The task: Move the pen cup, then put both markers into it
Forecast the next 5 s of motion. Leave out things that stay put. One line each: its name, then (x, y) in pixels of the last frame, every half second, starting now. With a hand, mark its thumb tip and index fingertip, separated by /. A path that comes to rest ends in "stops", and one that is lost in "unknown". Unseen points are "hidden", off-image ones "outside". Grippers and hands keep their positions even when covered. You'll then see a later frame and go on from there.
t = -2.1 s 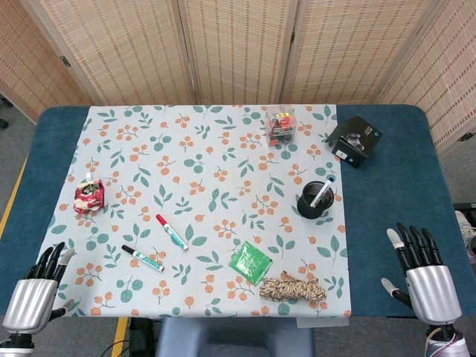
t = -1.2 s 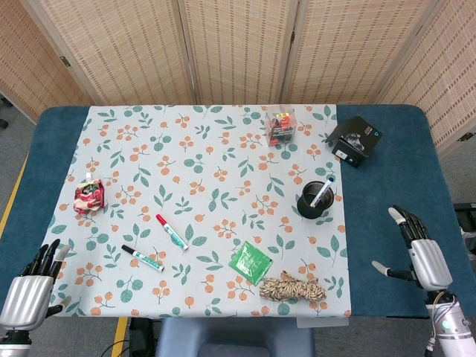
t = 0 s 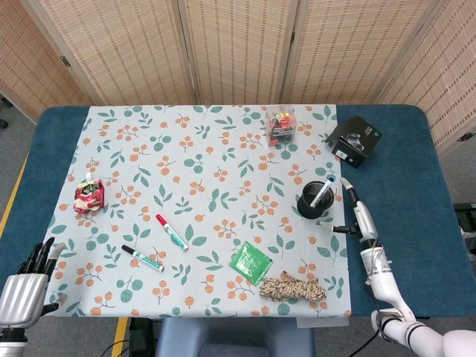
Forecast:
black pen cup: (315, 200) (313, 199) (288, 199) (248, 205) (213, 210) (202, 212) (198, 214) stops
blue-capped marker: (322, 193) (320, 191) (294, 192) (254, 199) (217, 203) (205, 204) (199, 206) stops
left robot hand: (65, 295)/(62, 243) (64, 292)/(60, 239) (65, 290)/(62, 239) (68, 291)/(63, 239) (58, 292)/(50, 239) (53, 293)/(43, 239) (52, 292)/(42, 239) (55, 292)/(47, 239) (72, 292)/(72, 239) (87, 283)/(95, 233) (122, 271)/(133, 243)
right robot hand: (321, 222)/(341, 178) (309, 213)/(329, 185) (285, 215)/(303, 184) (248, 222)/(263, 187) (214, 226)/(225, 192) (204, 228)/(212, 193) (204, 228)/(205, 181) (244, 228)/(241, 175) (369, 262)/(369, 208) (385, 267)/(392, 214) (383, 267)/(389, 214)

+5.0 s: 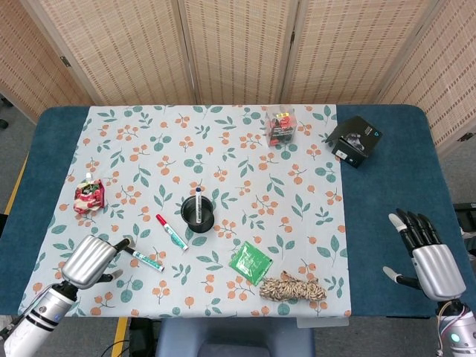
black-capped marker: (143, 258) (143, 258) (143, 258) (143, 258) (143, 258) (141, 258) (138, 255) (143, 241) (176, 215) (195, 206) (197, 205)
left robot hand: (122, 271)/(133, 243) (138, 268)/(151, 253) (143, 268)/(154, 256) (145, 268)/(156, 258) (146, 268)/(157, 259) (146, 267)/(155, 258) (144, 263)/(150, 253) (154, 249)/(151, 237) (188, 218)/(180, 207) (203, 207)/(194, 196) (204, 206)/(195, 195)

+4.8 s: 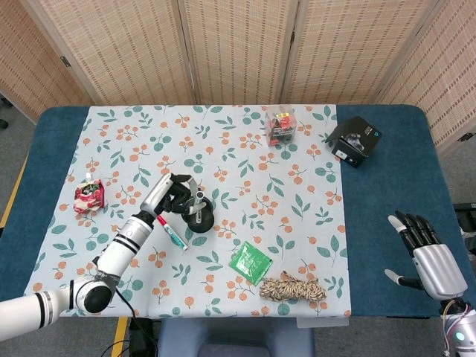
black-capped marker: (197, 204) (198, 208) (204, 212) stops
left robot hand: (205, 205)/(196, 194) (199, 210)/(191, 190) (179, 227)/(178, 186) (146, 257)/(151, 235) (163, 259)/(168, 247) (175, 257)/(181, 247) (177, 251)/(184, 244) (177, 248)/(184, 240) (177, 247)/(184, 240) (177, 248)/(183, 240) (172, 241)/(174, 231)
right robot hand: (385, 270)/(389, 216) (386, 273)/(391, 220) (383, 274)/(386, 220) (378, 274)/(378, 222) stops

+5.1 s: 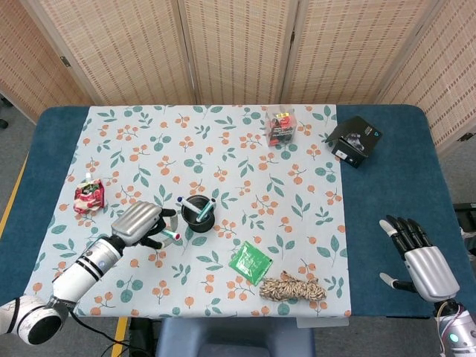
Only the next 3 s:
red-capped marker: (161, 231) (184, 210) (200, 205) (199, 210) (206, 213) stops
left robot hand: (171, 239)/(173, 229) (193, 211)/(191, 199) (207, 204)/(204, 193) (205, 210)/(202, 198) (177, 227)/(175, 176) (91, 258)/(89, 204) (46, 276)/(37, 228)
right robot hand: (380, 274)/(380, 220) (382, 272)/(383, 218) (386, 273)/(389, 219) (387, 274)/(391, 220) (389, 272)/(393, 219) (393, 264)/(401, 213) (410, 254)/(429, 205)

